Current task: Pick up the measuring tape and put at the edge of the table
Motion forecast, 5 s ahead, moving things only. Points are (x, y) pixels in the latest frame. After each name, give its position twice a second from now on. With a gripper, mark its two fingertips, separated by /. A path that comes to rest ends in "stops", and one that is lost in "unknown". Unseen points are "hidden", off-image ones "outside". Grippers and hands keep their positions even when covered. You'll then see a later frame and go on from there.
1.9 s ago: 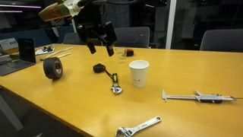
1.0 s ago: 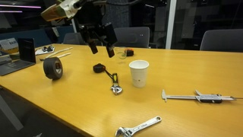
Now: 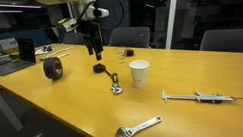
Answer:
black and red measuring tape with strap: (99, 68) (99, 68) (99, 68) (99, 68) (100, 69) (101, 69) (100, 68) (99, 66) (98, 63) (97, 61) (88, 53)
gripper: (99, 60)/(92, 55) (94, 60)/(85, 57) (93, 61)/(80, 60) (102, 66)/(87, 68) (109, 73)/(95, 76) (111, 70)/(99, 73) (109, 67)/(97, 70) (105, 68)/(95, 70) (105, 68)/(95, 70) (103, 62)/(93, 64) (94, 54)/(83, 55)

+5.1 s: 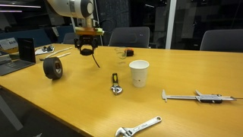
black and red measuring tape with strap: (87, 52) (71, 46) (55, 40) (49, 46) (40, 57) (25, 59) (24, 67) (22, 75) (22, 80) (24, 89) (25, 91)
gripper: (92, 53)/(81, 54) (78, 46)/(66, 47) (63, 41)/(49, 42) (59, 47)/(43, 49) (48, 60)/(33, 60) (29, 58)/(15, 55) (27, 65)/(14, 61) (25, 78)/(13, 75) (26, 83)/(13, 80) (30, 87)/(15, 84) (32, 87)/(18, 84)

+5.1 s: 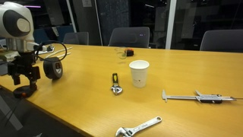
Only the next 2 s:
gripper: (33, 87)/(18, 84) (52, 70)/(37, 70) (69, 37)/(55, 42) (55, 11)/(44, 22) (43, 1)/(45, 13)

